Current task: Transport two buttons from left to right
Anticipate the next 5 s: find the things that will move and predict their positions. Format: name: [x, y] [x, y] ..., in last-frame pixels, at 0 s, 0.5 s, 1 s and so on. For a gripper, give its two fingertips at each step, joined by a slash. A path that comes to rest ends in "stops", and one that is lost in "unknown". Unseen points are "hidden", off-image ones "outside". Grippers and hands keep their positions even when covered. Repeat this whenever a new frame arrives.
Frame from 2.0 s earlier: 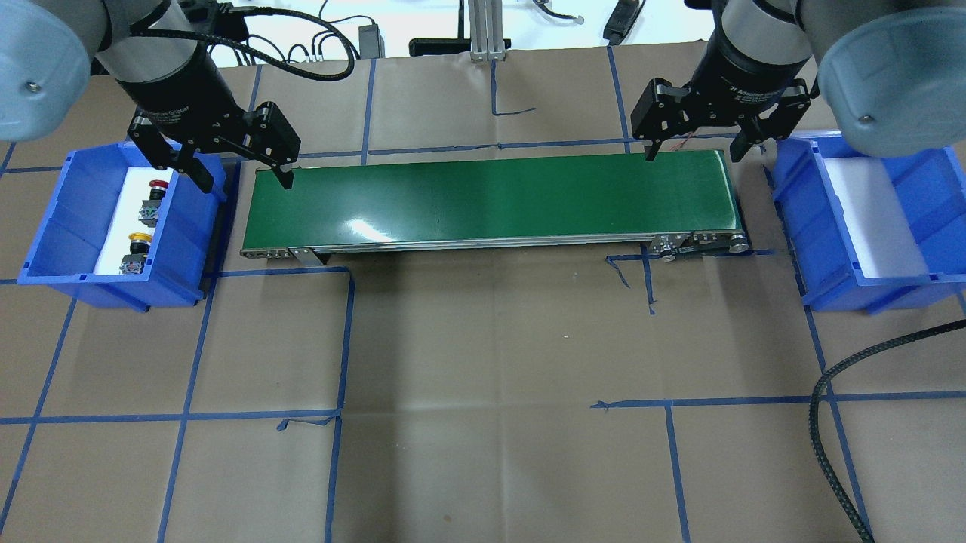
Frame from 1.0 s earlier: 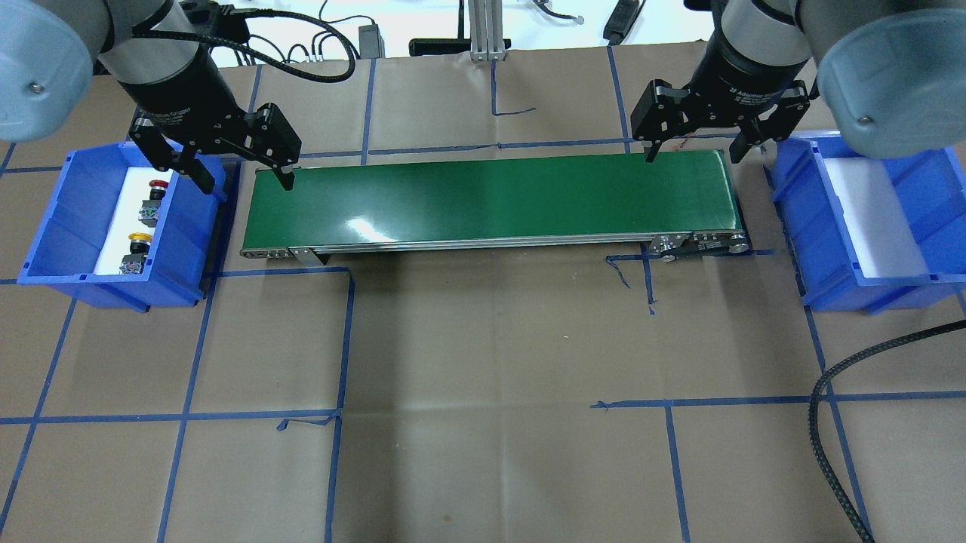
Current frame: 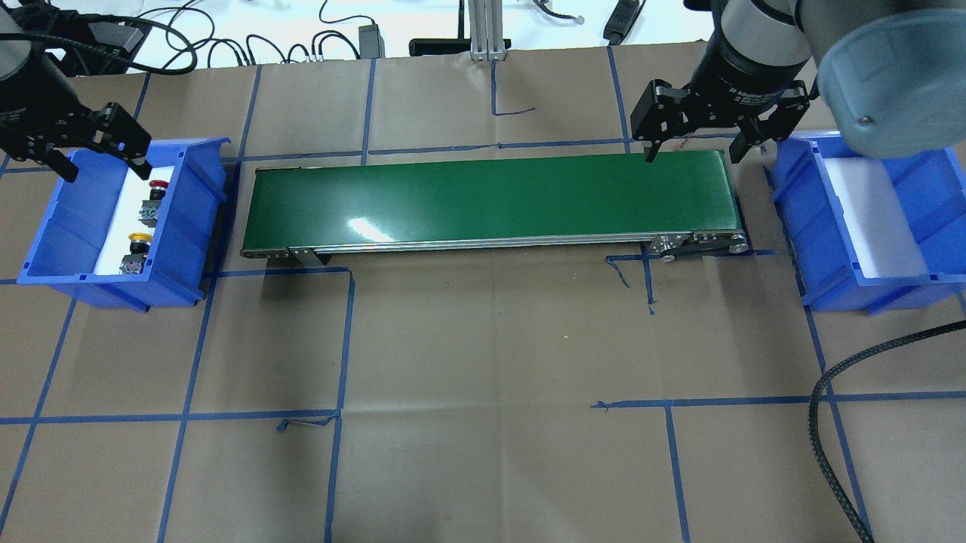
yellow-capped push button: [136, 253] [136, 253] [136, 253] [136, 253] [130, 252] [125, 250] [119, 248] [80, 208] [113, 158] [232, 150] [318, 164]
robot's left gripper: [83, 176]/[152, 173] [25, 192]/[87, 189] [59, 208]/[114, 206] [95, 236]/[146, 234] [107, 259]/[157, 256] [122, 263]/[158, 261] [120, 257]/[143, 256] [65, 217]/[91, 217] [99, 156]/[125, 158] [218, 144]/[244, 146] [310, 163]/[333, 165]

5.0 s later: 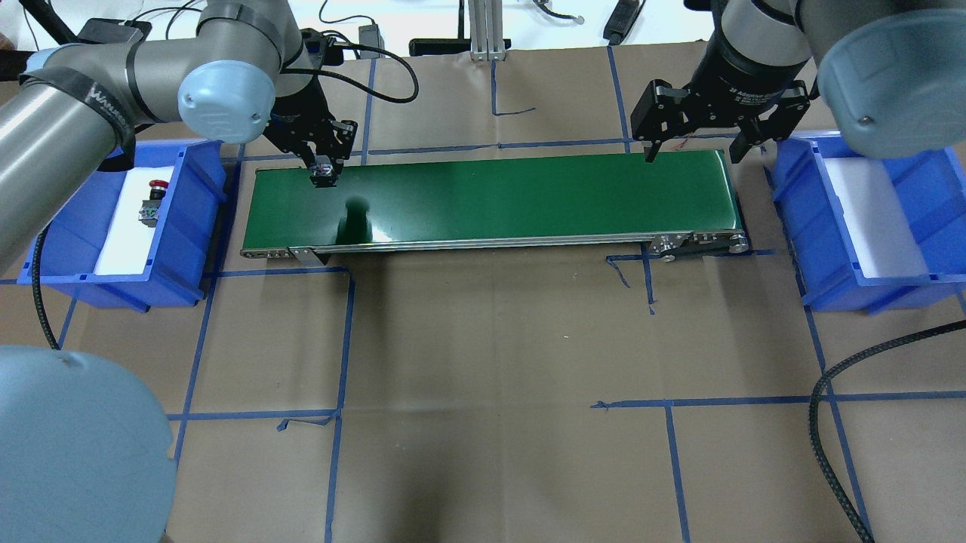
yellow-capped push button: [324, 166] [334, 189] [340, 194] [352, 194] [366, 193] [379, 192] [392, 191] [405, 190] [415, 190] [426, 190] [438, 189]
robot's left gripper: [312, 165]/[336, 168] [325, 191]/[347, 193] [312, 186]/[351, 190] [271, 154]/[330, 161] [233, 127]/[296, 132] [139, 107]/[200, 111] [70, 111]/[129, 113] [91, 131]/[144, 134] [109, 159]/[157, 159] [130, 190]/[177, 191] [137, 201]/[179, 201]

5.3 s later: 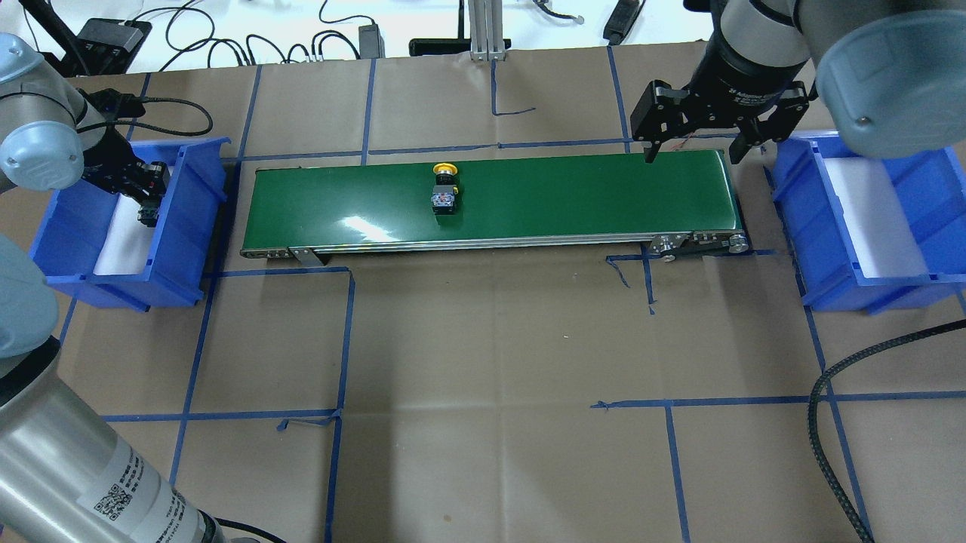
yellow-capped push button: [445, 189] [457, 187] [471, 186] [483, 186] [491, 186] [507, 184] [521, 184] [534, 184] [547, 183] [560, 183] [572, 182]
red-capped push button: [152, 202] [126, 186] [84, 163] [144, 145] [208, 139] [257, 161] [286, 184] [299, 198] [308, 199] [317, 201] [329, 200]
robot's left gripper: [145, 200]/[167, 200] [100, 183]/[123, 183] [54, 162]/[80, 161] [130, 134]/[156, 135] [219, 133]/[245, 135] [255, 154]/[281, 156] [278, 182]/[301, 183] [289, 195]/[312, 196] [289, 193]/[313, 194] [256, 167]/[311, 168] [223, 150]/[287, 150]
robot's right gripper: [651, 155]/[729, 157] [651, 155]/[729, 157] [649, 153]/[726, 155] [635, 135]/[705, 137] [622, 122]/[690, 125] [614, 131]/[678, 133] [613, 134]/[675, 136] [612, 135]/[673, 139] [609, 138]/[669, 144] [604, 133]/[662, 139] [600, 142]/[655, 148]

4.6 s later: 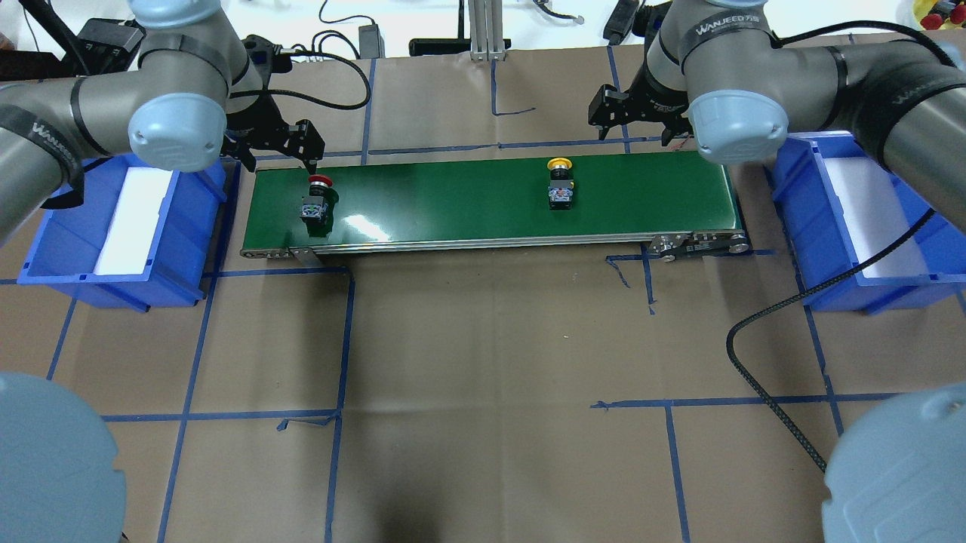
yellow-capped push button: [560, 183] [576, 181] [591, 181] [604, 181] [613, 181] [661, 158] [754, 136] [887, 126] [886, 173] [883, 220] [874, 248]
red-capped push button: [317, 201] [333, 200] [346, 199] [359, 198] [367, 198] [383, 197] [396, 196] [411, 195] [423, 195] [436, 195] [450, 193]
robot's left gripper: [248, 159]/[305, 161] [218, 153]/[284, 152] [203, 181]/[274, 178] [215, 199]/[289, 197] stops
robot's right gripper: [603, 135]/[660, 141] [598, 144]/[653, 150] [593, 151]/[647, 157] [590, 166]/[643, 171] [598, 180]/[637, 183] [636, 164]/[661, 164] [754, 113]/[783, 112] [881, 120]/[911, 116] [880, 182]/[906, 179] [854, 223]/[879, 221] [850, 246]/[874, 245]

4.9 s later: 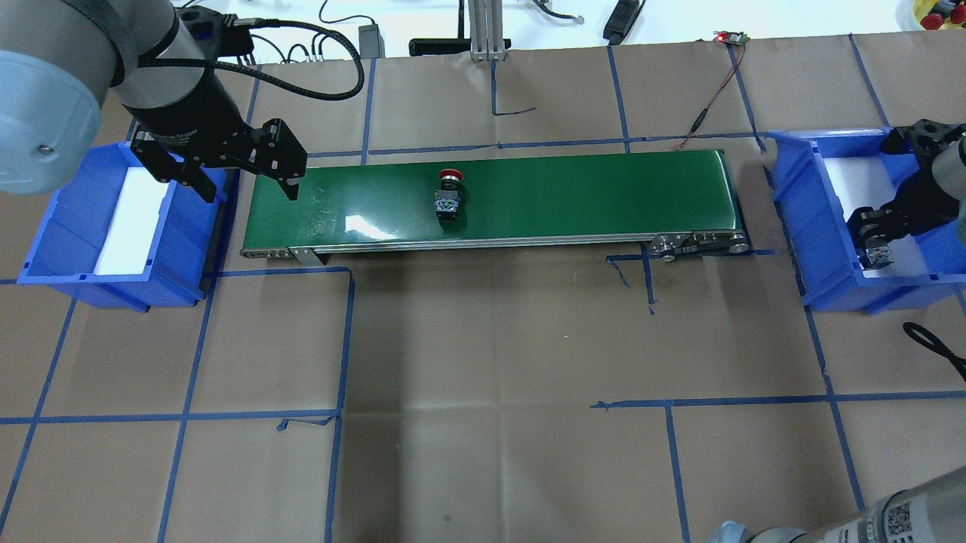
red-capped push button: [448, 193] [459, 193] [475, 192] [487, 192] [504, 191] [520, 190] [533, 189] [547, 189] [559, 189] [572, 188] [587, 187]
robot's right gripper: [849, 244]/[873, 242] [852, 250]/[876, 249] [846, 230]/[900, 229] [877, 187]/[939, 188] [864, 122]/[930, 127] [734, 108]/[798, 112] [612, 113]/[674, 115] [570, 136]/[629, 140] [585, 142]/[644, 145] [597, 145]/[655, 150] [594, 161]/[651, 167]

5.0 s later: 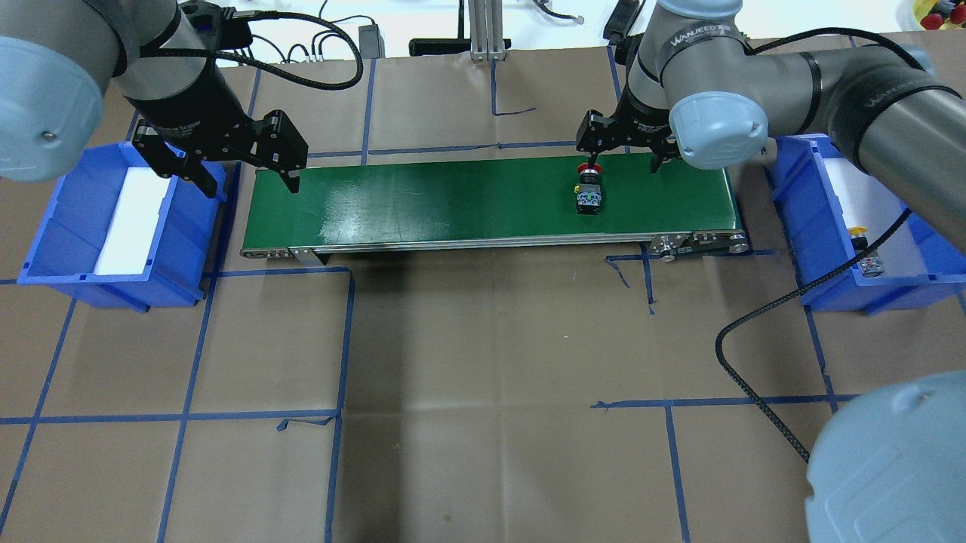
red-capped push button: [589, 187] [601, 187] [612, 187] [671, 168] [800, 122] [904, 113] [886, 160] [868, 182] [853, 192] stops
robot's right gripper: [594, 161]/[651, 167] [588, 167]/[643, 173] [593, 183]/[641, 187] [650, 177]/[675, 177] [780, 117]/[809, 114] [883, 118]/[911, 114] [867, 159]/[892, 156] [842, 189]/[865, 185] [828, 186]/[867, 181] [841, 159]/[896, 152] [857, 121]/[921, 109]

